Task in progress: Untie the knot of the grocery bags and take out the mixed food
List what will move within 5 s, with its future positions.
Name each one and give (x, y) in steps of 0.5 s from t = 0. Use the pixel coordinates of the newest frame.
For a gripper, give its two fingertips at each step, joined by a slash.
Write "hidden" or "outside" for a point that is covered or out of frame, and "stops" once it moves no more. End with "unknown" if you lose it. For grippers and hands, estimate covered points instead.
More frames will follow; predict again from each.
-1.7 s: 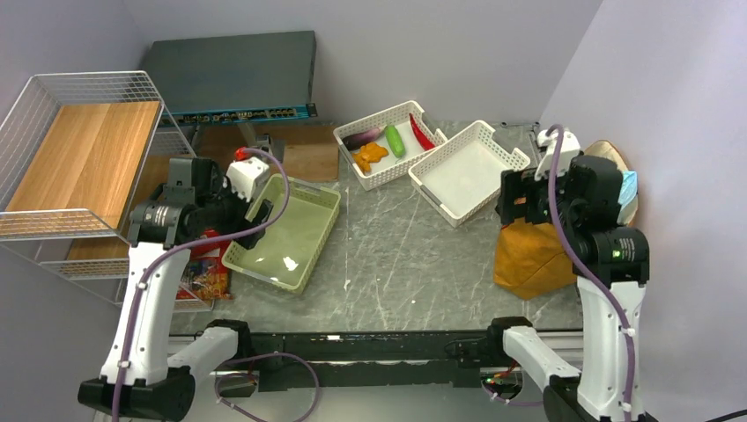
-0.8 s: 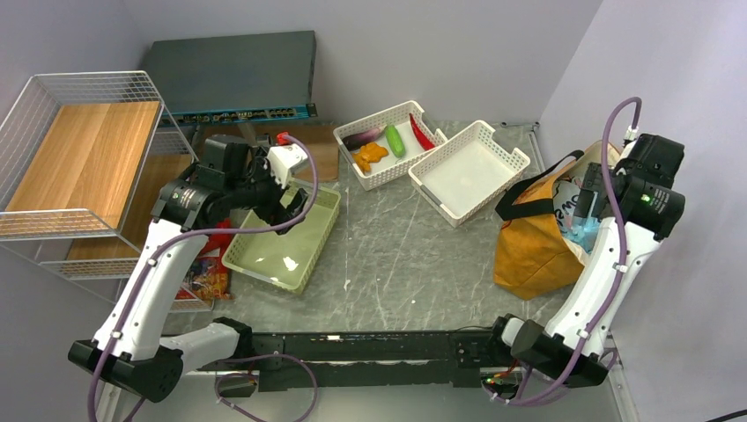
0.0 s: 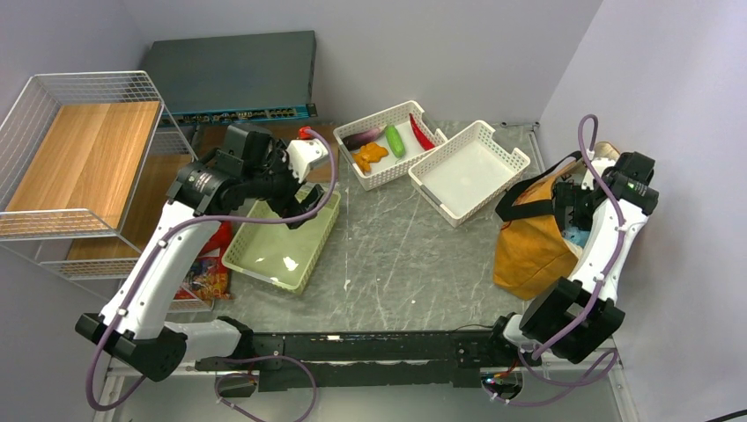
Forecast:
light blue plastic grocery bag: (591, 217) (588, 205) (588, 182) (577, 111) (466, 125) (408, 235) (390, 259) (386, 261) (386, 264) stops
robot's left gripper: (296, 184)/(317, 214) (296, 178)/(318, 208) (296, 178)/(319, 208) (294, 171)/(323, 195) (266, 185)/(298, 204) (256, 213)/(285, 239) (265, 239)/(285, 273) (309, 221)/(318, 257) (370, 223)/(377, 249) (353, 256)/(354, 265) (358, 256)/(358, 256)
robot's right gripper: (556, 227)/(595, 231) (580, 219)/(581, 219) (632, 154)/(633, 154) (643, 74)/(644, 74) (490, 68)/(491, 68) (405, 201)/(405, 201) (368, 261)/(381, 232) (435, 214)/(452, 196) (420, 236)/(432, 222) (389, 247)/(400, 229) (384, 238)/(384, 238)

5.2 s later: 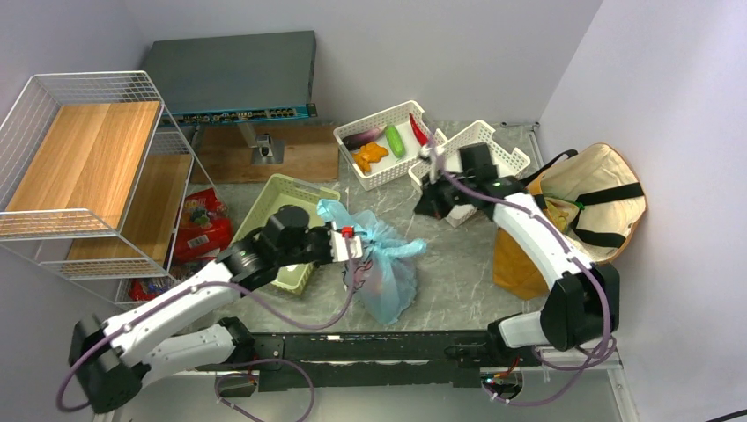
light blue plastic grocery bag: (379, 261) (374, 275) (375, 275) (373, 271) (380, 271) (384, 272) (384, 273) (388, 267) stops
robot's left gripper: (351, 243)/(351, 243) (346, 260)/(346, 260) (346, 256)/(346, 256) (339, 256)/(339, 256) (335, 250)/(335, 250) (369, 204)/(369, 242) (364, 252)/(364, 252) (336, 255)/(335, 260) (375, 219)/(374, 244) (372, 240)/(372, 240) (337, 251)/(337, 251)
robot's right gripper: (414, 211)/(414, 211) (396, 238)/(409, 221) (379, 244)/(379, 244) (404, 240)/(404, 240) (429, 241)/(429, 241) (408, 232)/(419, 213) (402, 243)/(402, 242) (433, 243)/(433, 243) (411, 228)/(418, 216) (412, 237)/(412, 237) (431, 234)/(431, 234)

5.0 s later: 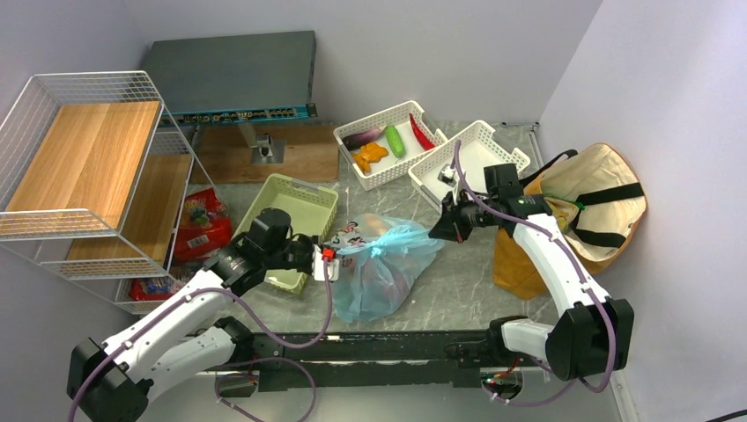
light blue plastic grocery bag: (383, 265) (384, 265) (383, 261) (380, 265) (378, 265) (384, 261) (381, 261) (381, 261) (379, 260) (374, 256) (367, 252)
robot's left gripper: (337, 251)/(337, 251) (367, 226)/(366, 258) (364, 228)/(364, 228) (348, 254)/(348, 257) (354, 226)/(354, 226) (356, 259)/(354, 268) (379, 212)/(383, 235) (371, 243)/(371, 243) (384, 239)/(384, 248) (366, 228)/(366, 228) (367, 223)/(367, 223)
robot's right gripper: (431, 233)/(431, 233) (413, 236)/(421, 221) (422, 221)/(422, 221) (426, 241)/(434, 231) (400, 227)/(400, 227) (408, 221)/(408, 221) (409, 215)/(409, 215) (415, 229)/(415, 229) (404, 220)/(404, 220) (420, 217)/(430, 201) (394, 251)/(400, 239)

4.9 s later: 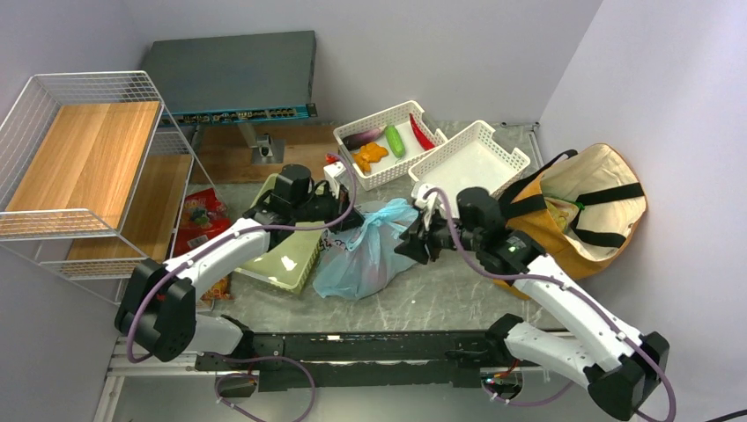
light blue plastic grocery bag: (366, 252) (368, 252) (368, 253) (377, 251) (387, 256) (385, 252) (385, 249) (385, 251) (379, 256) (378, 259) (389, 251)
yellow mango: hidden hidden hidden (351, 224) (363, 220) (368, 218) (369, 217) hidden (369, 228) hidden hidden
orange food wedge: hidden hidden hidden hidden hidden hidden (414, 231) (408, 230) (397, 232) stops
robot's left gripper: (368, 223)/(368, 223) (368, 226)/(368, 226) (367, 223)/(367, 223) (333, 211)/(333, 211) (353, 213)/(353, 213) (359, 206)/(359, 206) (355, 179)/(363, 217) (354, 254)/(354, 255) (328, 248)/(320, 274) (355, 217)/(357, 254) (347, 249)/(347, 249)
robot's right gripper: (395, 248)/(399, 237) (384, 236)/(399, 214) (386, 235)/(386, 235) (436, 246)/(436, 246) (415, 235)/(426, 207) (405, 231)/(406, 229) (401, 208)/(401, 208) (434, 189)/(434, 189) (439, 231)/(457, 220) (393, 227)/(407, 196) (427, 200)/(427, 200)

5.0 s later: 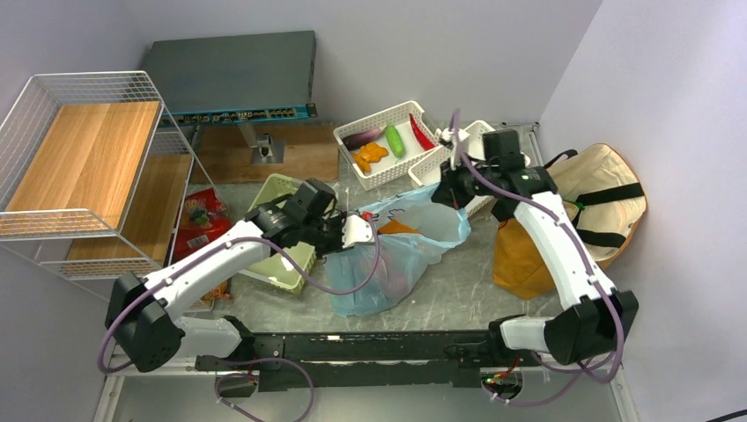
light blue plastic grocery bag: (390, 251) (386, 263) (382, 275) (377, 273) (378, 275) (379, 271) (377, 267) (377, 266) (378, 264) (379, 264) (379, 270)
red apple: hidden (354, 251) (354, 253) (356, 253) hidden hidden hidden (351, 220) (310, 231) (278, 236) (265, 230)
orange food wedge: (398, 231) (415, 256) (412, 277) (409, 275) (409, 275) (409, 272) (407, 269) (407, 270) (408, 268) (409, 268) (409, 274)
red tomato: hidden (363, 287) (377, 298) (379, 293) (380, 292) (376, 291) stops
robot's left gripper: (349, 248)/(349, 248) (316, 273)/(316, 273) (322, 253)/(313, 286) (374, 254)/(366, 279) (366, 249)/(352, 280) (361, 232)/(346, 262) (358, 243)/(346, 268) (346, 207)/(349, 234) (271, 217)/(286, 234) (327, 199)/(334, 237) (379, 257)/(372, 269)
robot's right gripper: (431, 199)/(431, 199) (440, 232)/(440, 231) (423, 246)/(423, 246) (415, 237)/(415, 237) (424, 241)/(424, 241) (423, 241)/(423, 241) (419, 237)/(419, 237) (421, 236)/(421, 236) (422, 240)/(422, 240) (422, 233)/(422, 233) (421, 243)/(422, 243)

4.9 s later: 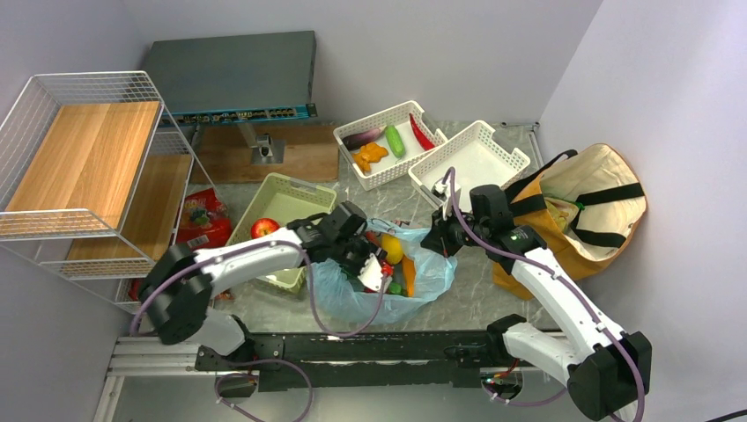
light blue plastic grocery bag: (379, 270) (379, 270) (377, 264) (376, 254) stops
watermelon slice: (377, 254) (379, 251) (352, 219) (350, 251) (368, 269) (368, 269) (369, 273) (369, 274) (368, 273) (369, 274) (362, 276)
green cucumber: (372, 279) (372, 278) (369, 274) (364, 263) (364, 256) hidden hidden hidden hidden hidden hidden
robot's left gripper: (380, 257)/(373, 269) (377, 256)/(377, 256) (357, 232)/(357, 232) (287, 210)/(287, 210) (327, 233)/(332, 264) (366, 249)/(372, 281) (369, 254)/(369, 256) (371, 246)/(374, 255) (368, 263)/(368, 263) (368, 240)/(372, 258) (369, 252)/(376, 282)

